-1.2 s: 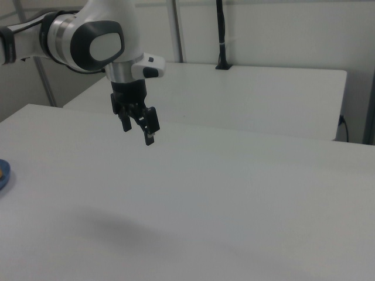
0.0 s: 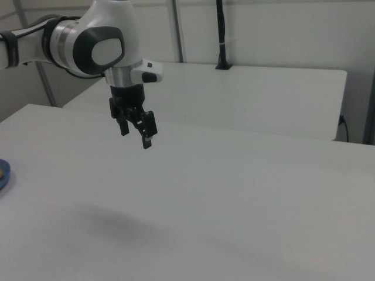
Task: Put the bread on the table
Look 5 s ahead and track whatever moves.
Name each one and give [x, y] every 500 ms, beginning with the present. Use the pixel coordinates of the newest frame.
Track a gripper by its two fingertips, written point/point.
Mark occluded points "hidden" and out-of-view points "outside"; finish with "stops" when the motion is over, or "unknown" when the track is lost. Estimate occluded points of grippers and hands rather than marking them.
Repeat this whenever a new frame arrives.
golden bread roll: [0, 174] [0, 174] [0, 174] [0, 174] [0, 174] [0, 174] [0, 174] [0, 174] [0, 164] [2, 154] [43, 154]
black gripper: [125, 134]/[146, 147] [100, 128]/[123, 139] [52, 130]/[70, 139] [0, 134]/[13, 142] [0, 149]/[0, 158] outside outside outside outside [2, 154]/[2, 160] [41, 153]/[46, 159]

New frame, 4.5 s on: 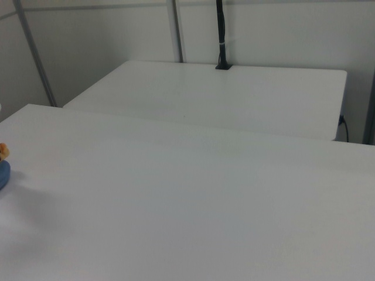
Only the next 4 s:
golden bread roll: [0, 154] [42, 154] [84, 154] [119, 154] [128, 159] [136, 164] [143, 168] stops
black gripper: [0, 154]/[0, 160] [40, 153]/[44, 159] [79, 152]/[88, 157] [113, 152]/[125, 157] [120, 153]/[135, 159] [128, 155]/[145, 161] [132, 155]/[151, 162] [123, 151]/[144, 160] [114, 146]/[136, 157]

